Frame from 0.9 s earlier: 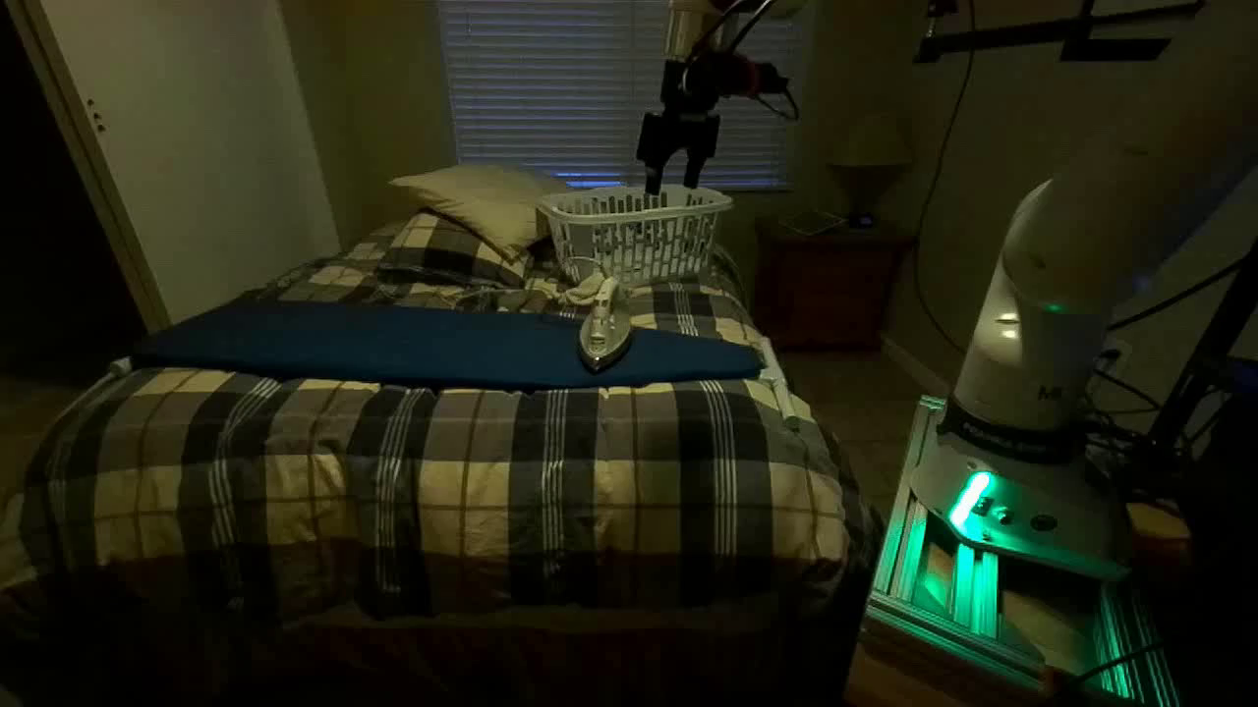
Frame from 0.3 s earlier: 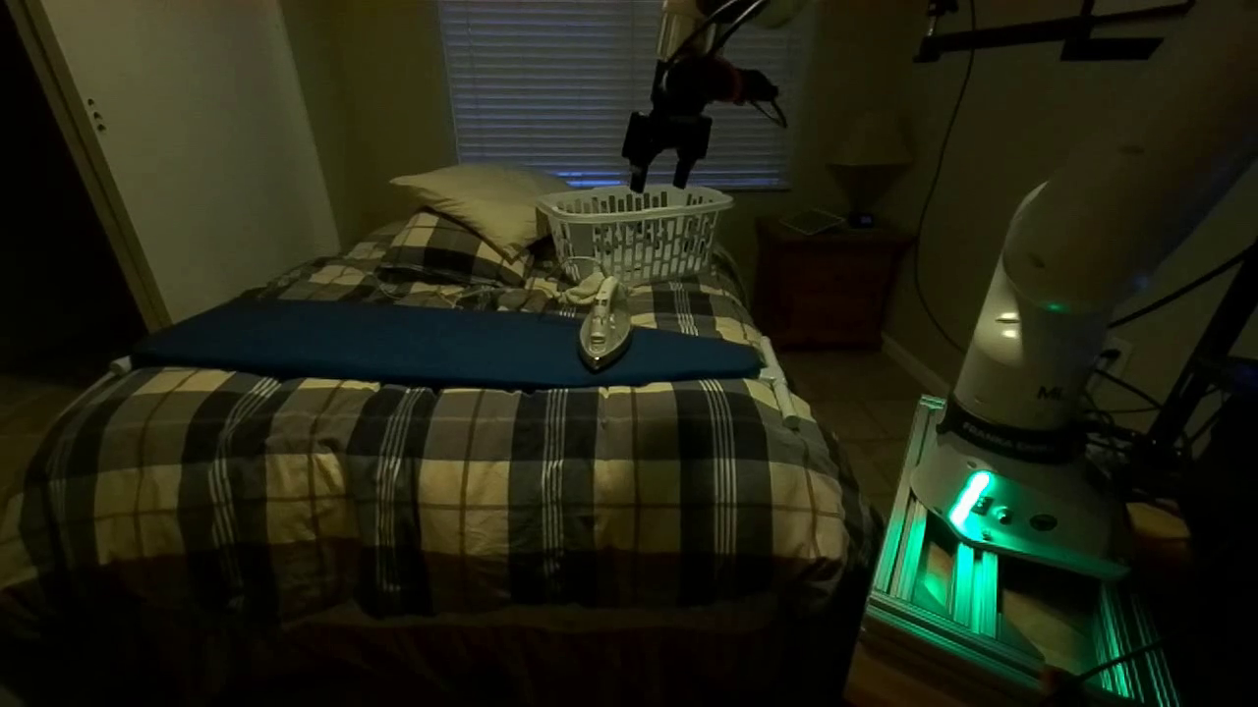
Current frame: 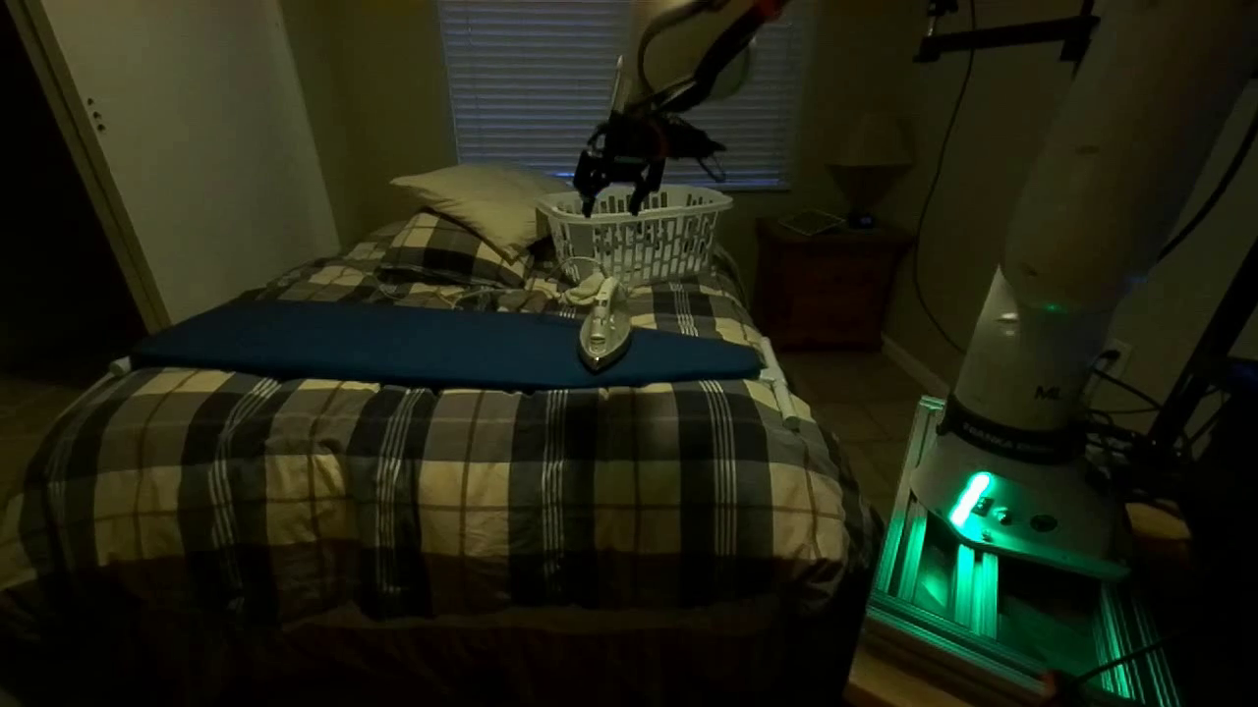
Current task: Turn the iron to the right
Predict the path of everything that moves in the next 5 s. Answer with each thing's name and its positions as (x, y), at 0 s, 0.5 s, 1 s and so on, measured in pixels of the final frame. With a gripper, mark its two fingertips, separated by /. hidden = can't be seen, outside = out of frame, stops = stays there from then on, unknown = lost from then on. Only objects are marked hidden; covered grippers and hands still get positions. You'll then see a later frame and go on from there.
gripper: (632, 211)/(589, 213) (618, 252)/(578, 262) (618, 274)/(580, 286) (634, 284)/(595, 296) (625, 295)/(597, 301) (615, 298)/(599, 301) (611, 296)/(596, 300) (626, 298)/(615, 305) (619, 299)/(612, 308) (615, 299)/(612, 308) (616, 280)/(609, 296)

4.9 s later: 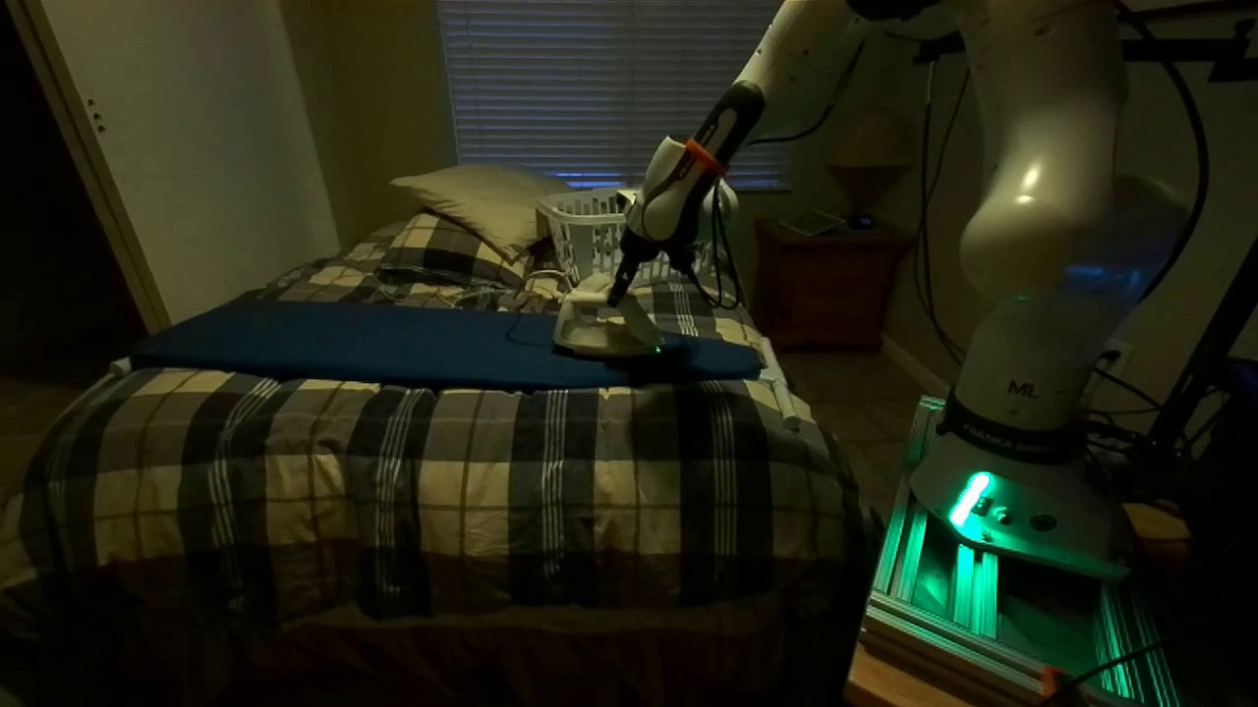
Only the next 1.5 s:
gripper: (616, 291)/(611, 304) (614, 239)/(602, 262) (618, 213)/(607, 234) (620, 223)/(609, 240)

